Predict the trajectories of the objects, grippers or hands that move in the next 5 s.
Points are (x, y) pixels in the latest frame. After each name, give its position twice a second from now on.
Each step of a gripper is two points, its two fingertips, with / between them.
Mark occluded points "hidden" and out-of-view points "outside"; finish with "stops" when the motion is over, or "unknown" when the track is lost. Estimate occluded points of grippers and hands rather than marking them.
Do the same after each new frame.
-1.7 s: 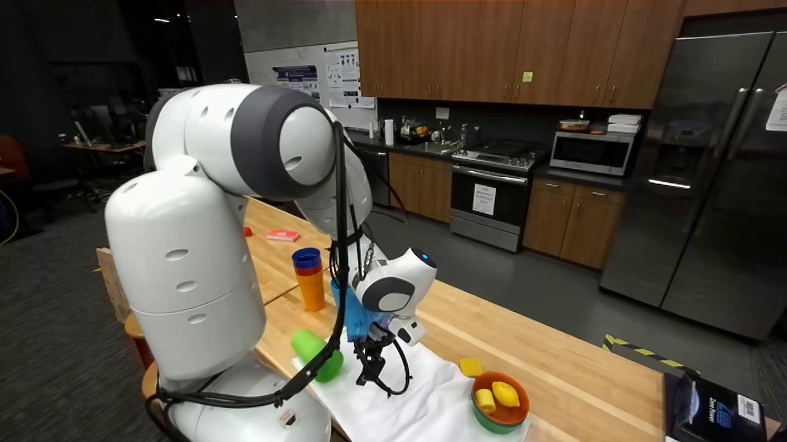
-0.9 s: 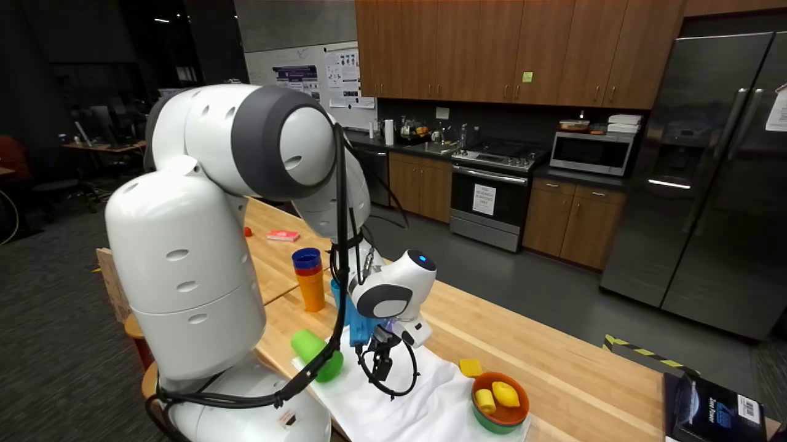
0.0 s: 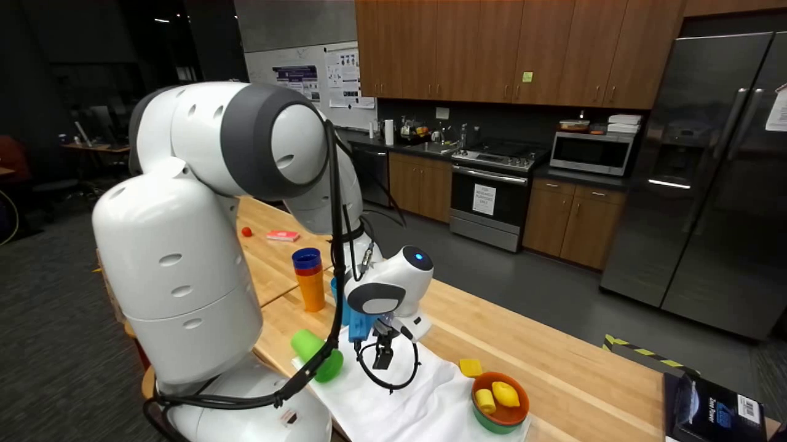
green plastic cup: (317, 355) (317, 355) (317, 355) (317, 355) (317, 355) (316, 354) (313, 353) (310, 352) (308, 351) (306, 349) (303, 347)
gripper: (376, 367)/(375, 337) (367, 363)/(365, 333) (357, 361)/(353, 332) (351, 360)/(346, 332) (347, 356)/(341, 328) (338, 350)/(331, 323) (331, 348)/(322, 322) (329, 348)/(318, 322) (325, 346)/(313, 321) stops

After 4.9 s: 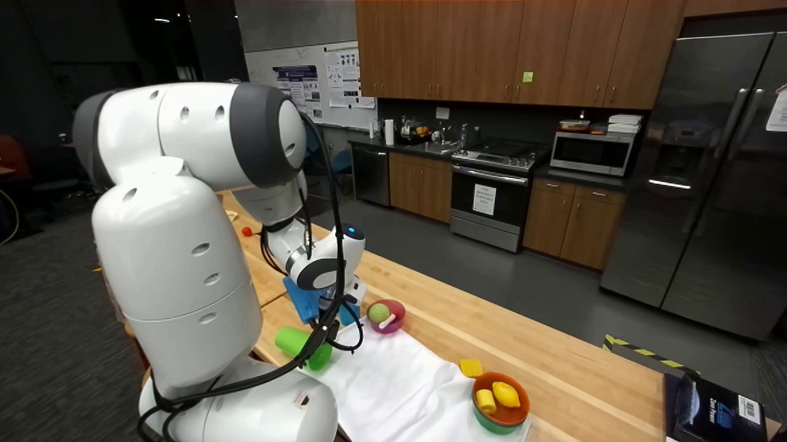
green plastic cup: (304, 347) (300, 345) (297, 343) (304, 353) (320, 369) (335, 386) (352, 400) (362, 406) (363, 406) (364, 405) (379, 368)
gripper: (320, 343)/(308, 319) (321, 342)/(309, 318) (317, 339)/(310, 324) (314, 336)/(312, 331) (314, 344)/(313, 342) (336, 369)/(335, 367) (369, 393)/(368, 392) (378, 395)/(377, 395) (378, 396)/(376, 395) (378, 396)/(377, 395) (398, 357)/(397, 357)

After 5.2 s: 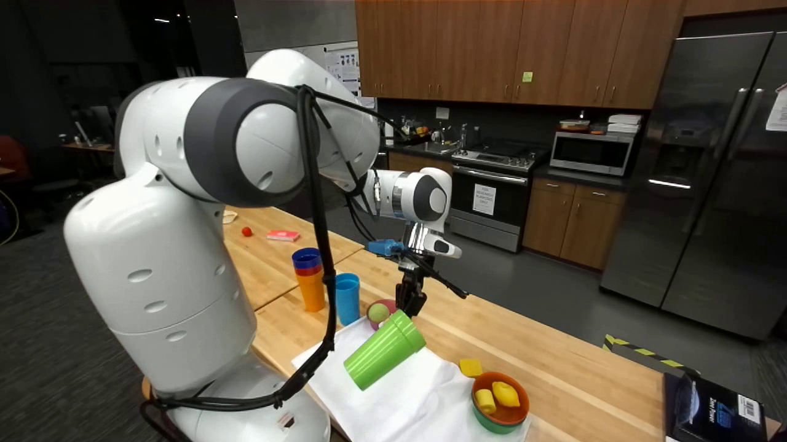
green plastic cup: (386, 350) (393, 328) (396, 318) (405, 316) (416, 313) (423, 310) (431, 307) (446, 311) (451, 316) stops
gripper: (402, 332)/(401, 331) (410, 298)/(410, 296) (410, 299)/(409, 297) (417, 295)/(416, 293) (422, 296)/(421, 294) (427, 293)/(426, 292) (435, 286)/(434, 284) (450, 287)/(449, 285) (455, 291)/(454, 289) stops

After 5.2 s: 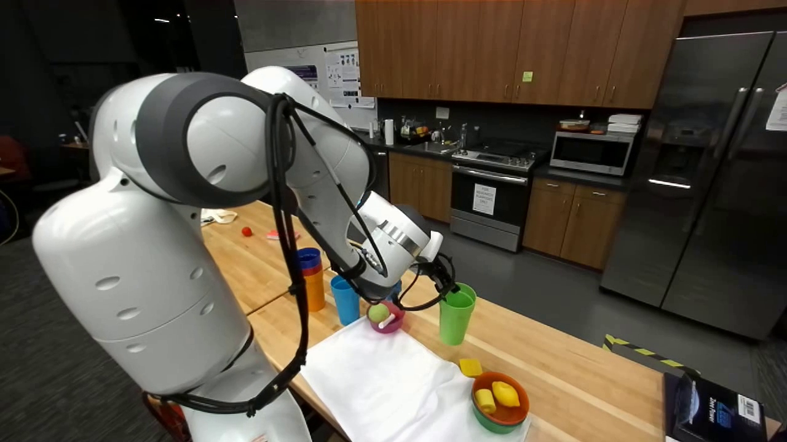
green plastic cup: (456, 313) (460, 307) (452, 322) (443, 337) (438, 344) (438, 342) (439, 341) (433, 338) (420, 334) (408, 329) (398, 318)
gripper: (457, 289)/(456, 287) (459, 284)/(458, 282) (454, 295)/(453, 293) (442, 314)/(441, 312) (438, 318)/(437, 316) (437, 316)/(436, 314) (439, 314)/(438, 312) (438, 316)/(437, 315) (417, 310)/(415, 308) (400, 304)/(398, 303) (389, 295)/(388, 294)

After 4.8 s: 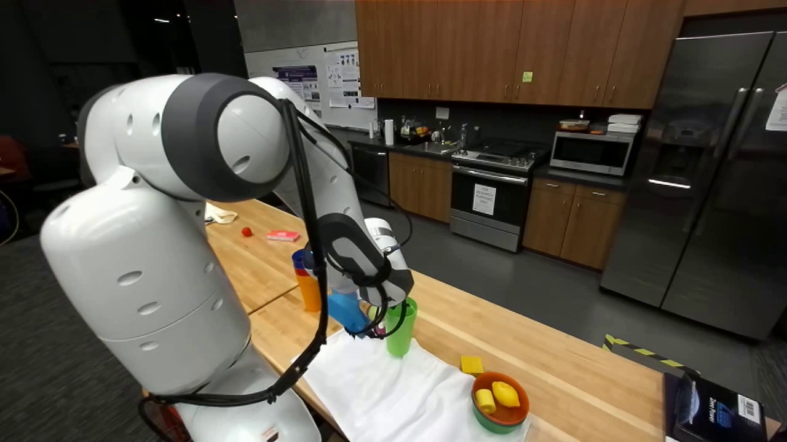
green plastic cup: (401, 327) (393, 306) (398, 309) (406, 317) (416, 327) (424, 336) (429, 338) stops
gripper: (392, 302)/(390, 301) (385, 283)/(383, 282) (388, 282)/(386, 281) (398, 294)/(396, 292) (408, 304)/(406, 303) (417, 312)/(415, 310) (425, 314)/(423, 313) stops

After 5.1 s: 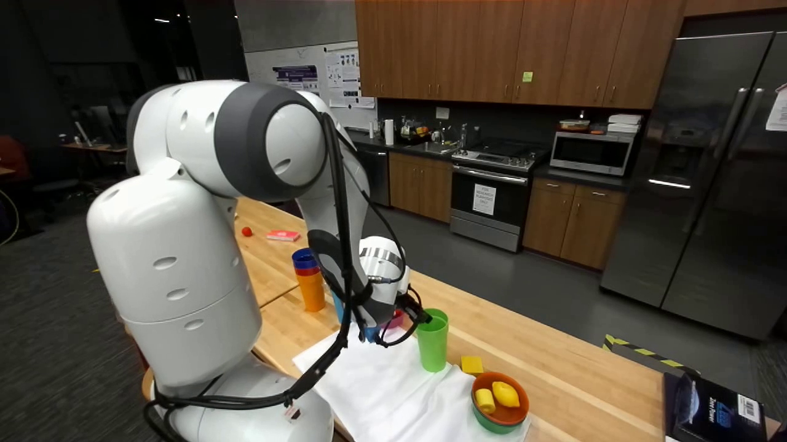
gripper: (430, 318)/(426, 313) (431, 322)/(424, 314) (431, 324)/(417, 307) (427, 301)/(410, 282) (432, 270)/(414, 248) (432, 271)/(414, 249) (434, 278)/(421, 253) (440, 282)/(440, 253) (436, 286)/(438, 258) (425, 292)/(439, 265) (422, 290)/(447, 268)

